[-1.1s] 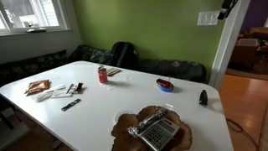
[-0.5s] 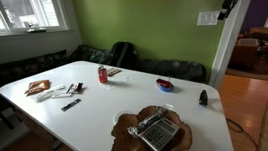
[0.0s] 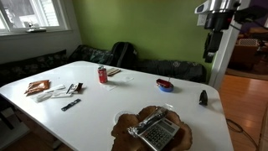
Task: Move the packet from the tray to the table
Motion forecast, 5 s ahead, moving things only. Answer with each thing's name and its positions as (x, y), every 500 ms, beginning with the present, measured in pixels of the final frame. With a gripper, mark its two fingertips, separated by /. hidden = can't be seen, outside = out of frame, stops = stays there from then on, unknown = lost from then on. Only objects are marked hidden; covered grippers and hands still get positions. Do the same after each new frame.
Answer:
clear plastic packet of black cutlery: (149, 120) (149, 120) (149, 120) (149, 120) (149, 120) (149, 121) (149, 122) (148, 112) (148, 86) (150, 74) (150, 69)
gripper: (206, 58)/(208, 62) (184, 84)/(194, 92) (179, 87)/(190, 94) (179, 101)/(196, 110) (166, 103)/(181, 114) (156, 104)/(169, 115) (155, 112)/(161, 118) (153, 107)/(153, 107) (154, 85)/(154, 85) (155, 64)/(155, 64) (153, 63)/(153, 63)

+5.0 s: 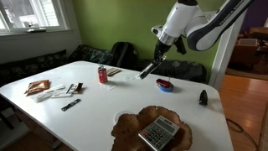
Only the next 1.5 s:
clear plastic packet of black cutlery: (150, 69) (142, 77) (136, 82) (131, 86)
gripper: (153, 63)/(153, 63) (145, 72)/(145, 72) (133, 74)/(133, 77) (126, 61)/(126, 69)

